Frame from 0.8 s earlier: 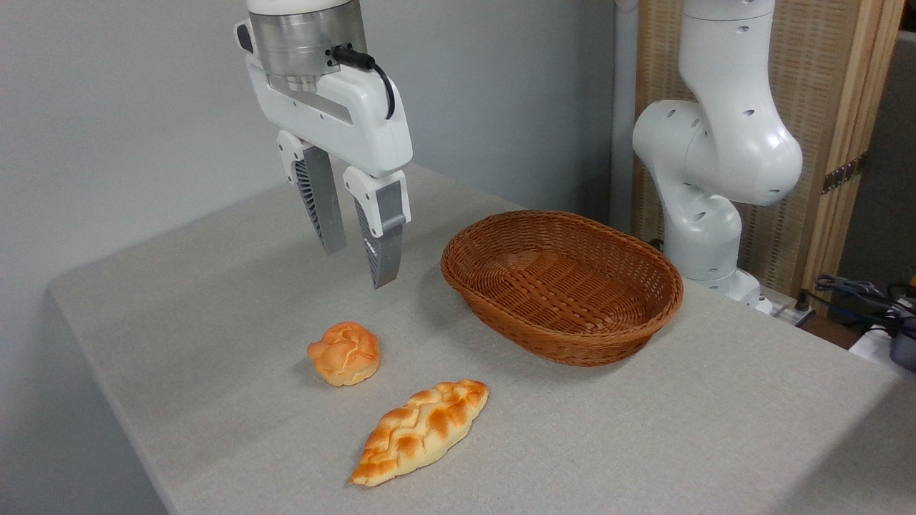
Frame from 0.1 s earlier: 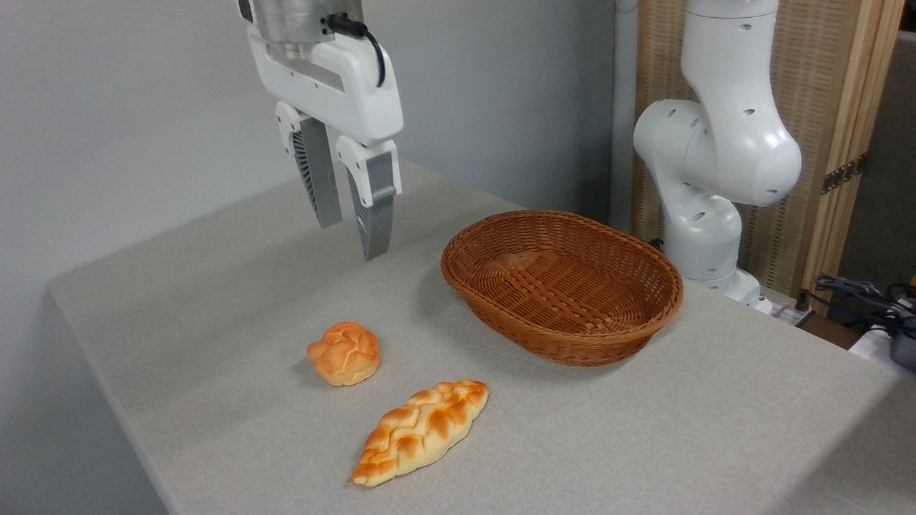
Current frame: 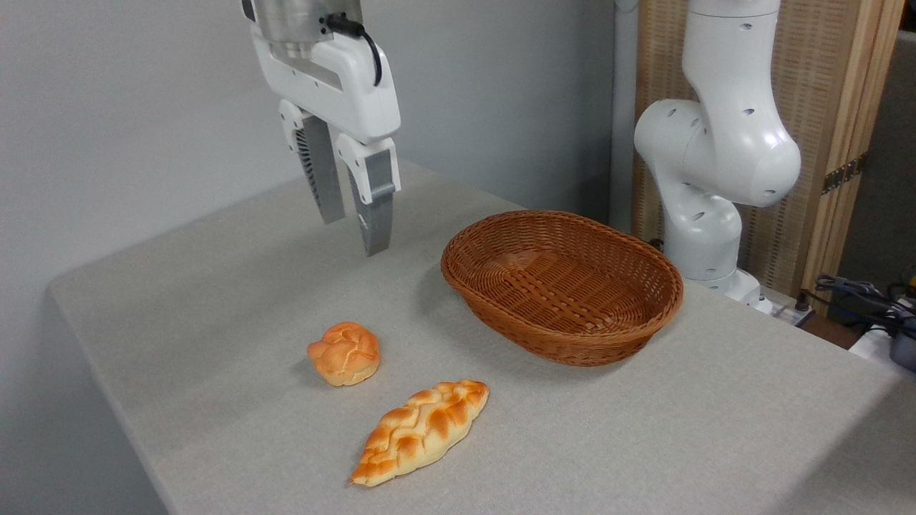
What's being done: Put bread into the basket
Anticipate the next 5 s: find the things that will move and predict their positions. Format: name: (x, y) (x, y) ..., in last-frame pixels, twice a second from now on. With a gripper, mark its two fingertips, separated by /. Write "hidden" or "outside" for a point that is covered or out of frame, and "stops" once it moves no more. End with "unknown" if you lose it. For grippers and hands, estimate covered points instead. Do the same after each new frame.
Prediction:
round knotted bread roll: (345, 353) (345, 353) (345, 353) (346, 358) (346, 365) (355, 352) (411, 288) (506, 241) (533, 269) stops
white robot gripper with gray fingers: (334, 220)/(376, 252) (348, 273)/(373, 312) (352, 314)/(364, 357) (347, 335)/(354, 370) (351, 348)/(354, 369) (360, 340)/(362, 351) (413, 276)/(417, 285) (500, 228)/(504, 237) (495, 233)/(505, 252) (430, 223)/(456, 249) (364, 213)/(407, 245)

